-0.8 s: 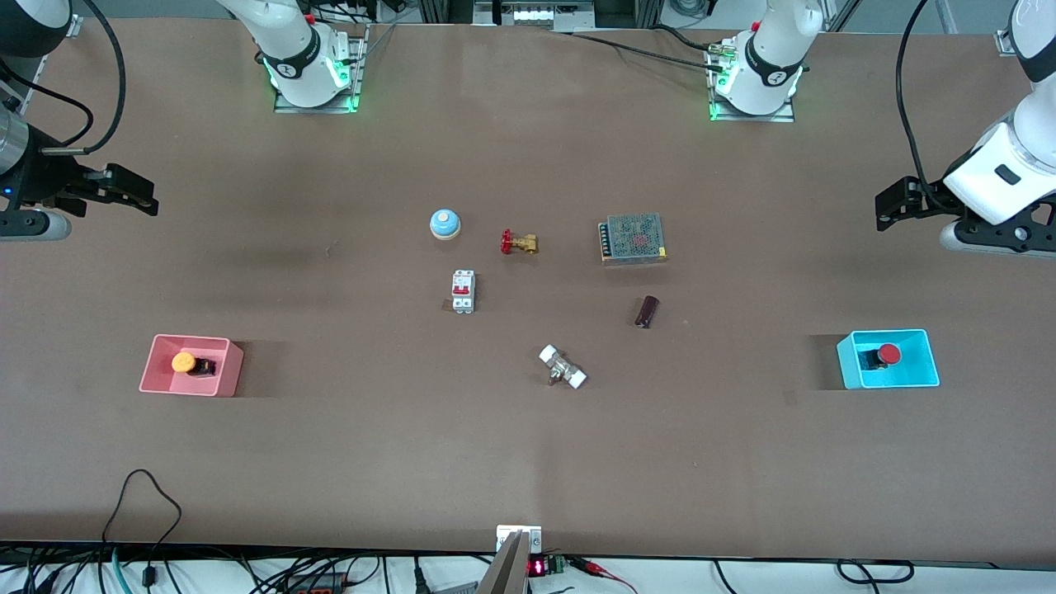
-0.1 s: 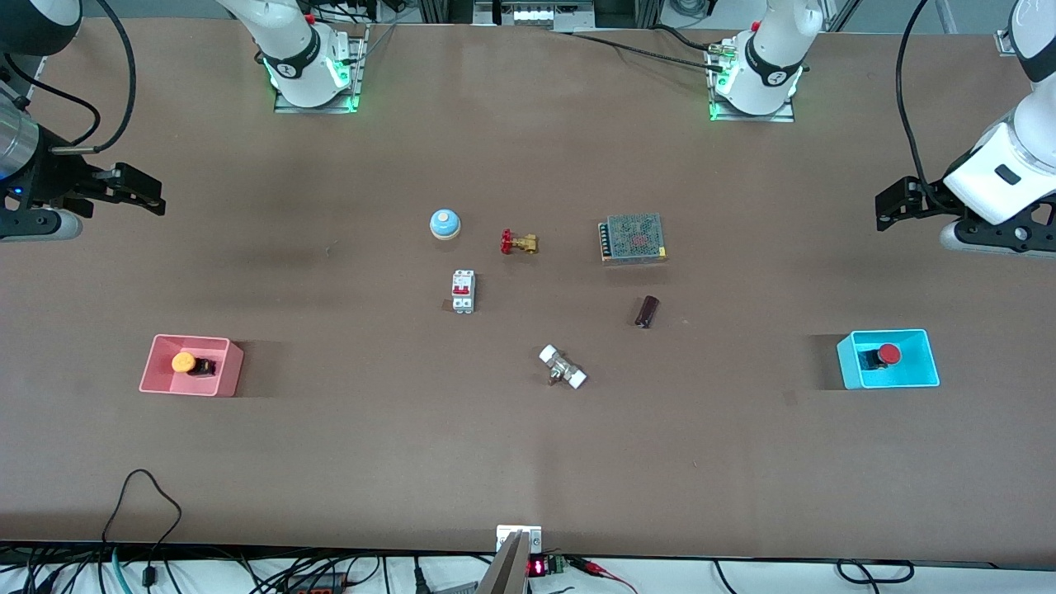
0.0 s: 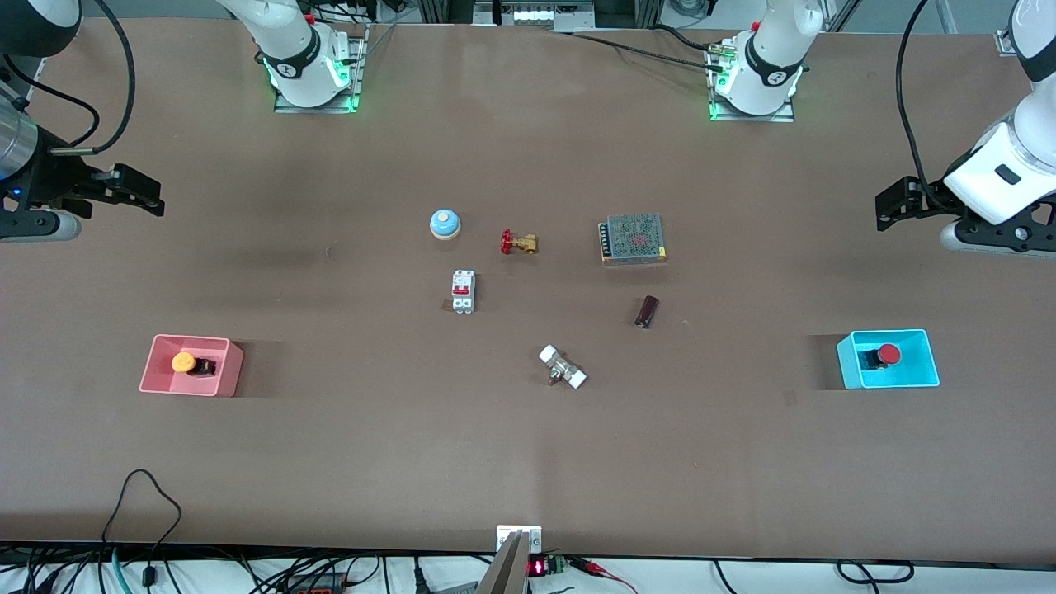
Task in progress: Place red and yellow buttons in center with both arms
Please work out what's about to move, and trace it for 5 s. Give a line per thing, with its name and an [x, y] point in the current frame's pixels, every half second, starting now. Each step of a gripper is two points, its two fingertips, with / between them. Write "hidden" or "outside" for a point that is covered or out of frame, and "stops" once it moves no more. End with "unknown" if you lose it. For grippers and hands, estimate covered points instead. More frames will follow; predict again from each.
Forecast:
yellow push button: [193, 363] [193, 363] [193, 363] [193, 363] [193, 363] [193, 363] [193, 363] [193, 363] [193, 363] [198, 350] [213, 314]
robot's left gripper: [881, 226]/[949, 232] [881, 226]/[950, 232] [881, 226]/[950, 232] [881, 225]/[950, 231] [887, 244]/[955, 249] [909, 316]/[972, 316] [894, 362]/[946, 360] [872, 364]/[919, 363] [861, 359]/[907, 358] [863, 359]/[893, 358] [876, 359]/[893, 358]
robot's right gripper: [93, 212]/[159, 210] [90, 238]/[153, 239] [95, 292]/[154, 296] [119, 328]/[172, 331] [133, 354]/[184, 353] [146, 361]/[196, 359] [157, 364]/[205, 362] [164, 363]/[211, 360] [185, 363]/[206, 362] [181, 362]/[199, 360] [157, 311]/[177, 308]

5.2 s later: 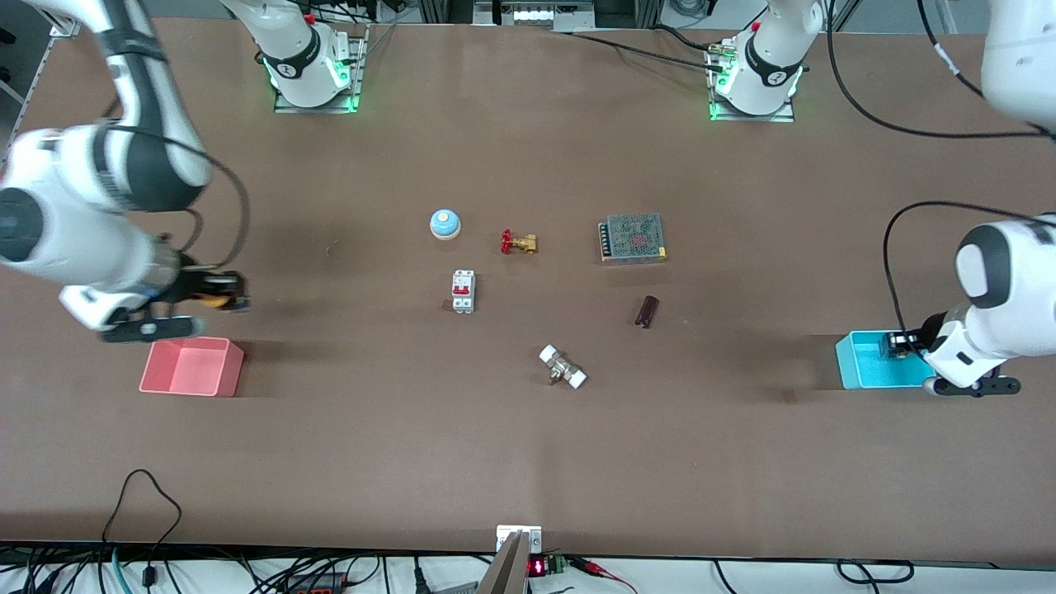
yellow push button: [219, 299] [317, 307] [335, 317] [341, 316] stops
robot's left gripper: [887, 346]/[905, 346] [814, 329]/[834, 329] [737, 324]/[755, 323] [722, 323]/[738, 323] [712, 319]/[730, 319] [704, 319]/[746, 319] [731, 323]/[781, 321] [788, 309]/[849, 308] [838, 269]/[906, 276] [872, 229]/[937, 234] [878, 218]/[947, 226]
robot's right gripper: [213, 298]/[232, 296] [313, 308]/[331, 307] [330, 317]/[346, 316] [336, 315]/[354, 313] [334, 317]/[356, 316] [308, 325]/[354, 324] [222, 313]/[272, 318] [87, 263]/[148, 270] [64, 213]/[132, 217] [74, 214]/[141, 217] [98, 220]/[160, 221]

